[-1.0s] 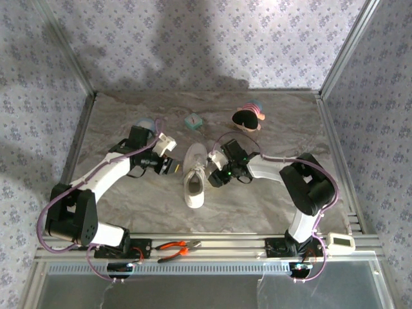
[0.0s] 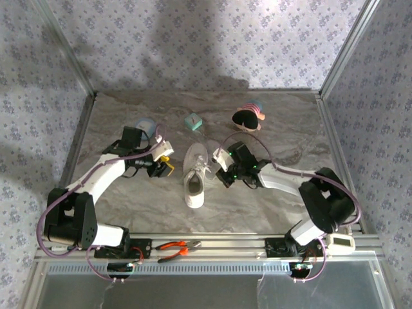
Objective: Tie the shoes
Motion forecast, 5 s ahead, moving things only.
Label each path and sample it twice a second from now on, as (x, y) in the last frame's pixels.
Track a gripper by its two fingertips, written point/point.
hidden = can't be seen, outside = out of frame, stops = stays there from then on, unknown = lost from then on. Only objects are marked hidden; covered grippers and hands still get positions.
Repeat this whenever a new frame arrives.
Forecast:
robot's left gripper: (168, 160)/(173, 169) (174, 166)/(177, 175) (179, 166)/(180, 174) (183, 168)/(183, 177) (183, 174)/(183, 174) (173, 164)/(173, 164) (168, 168)/(168, 168) (168, 168)/(168, 168) (170, 168)/(170, 168) (169, 168)/(169, 168) (167, 163)/(167, 163)
robot's right gripper: (217, 173)/(217, 173) (227, 165)/(227, 165) (232, 166)/(232, 166) (232, 166)/(232, 166) (233, 166)/(233, 166) (234, 166)/(234, 166) (239, 169)/(239, 169) (226, 178)/(233, 173) (205, 182)/(211, 173) (210, 172)/(210, 172) (218, 167)/(218, 167)

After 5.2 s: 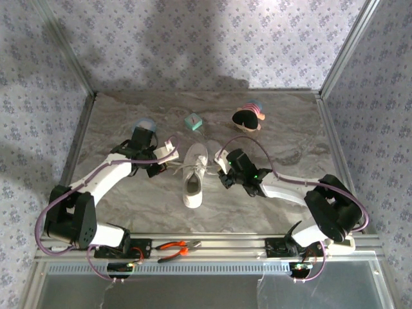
robot's left gripper: (165, 164)/(165, 164) (163, 166)/(163, 166) (161, 170)/(161, 170) (159, 173)/(159, 173) (158, 174)/(159, 176) (148, 161)/(154, 168) (142, 152)/(152, 158) (113, 168)/(137, 166) (117, 160)/(139, 159) (119, 147)/(140, 146) (119, 148)/(140, 147)
robot's right gripper: (220, 170)/(220, 170) (224, 177)/(224, 177) (224, 180)/(224, 179) (224, 182)/(224, 181) (222, 183)/(226, 180) (228, 166)/(238, 159) (225, 167)/(236, 160) (280, 160)/(304, 163) (277, 154)/(299, 156) (273, 145)/(294, 146) (274, 145)/(296, 146)

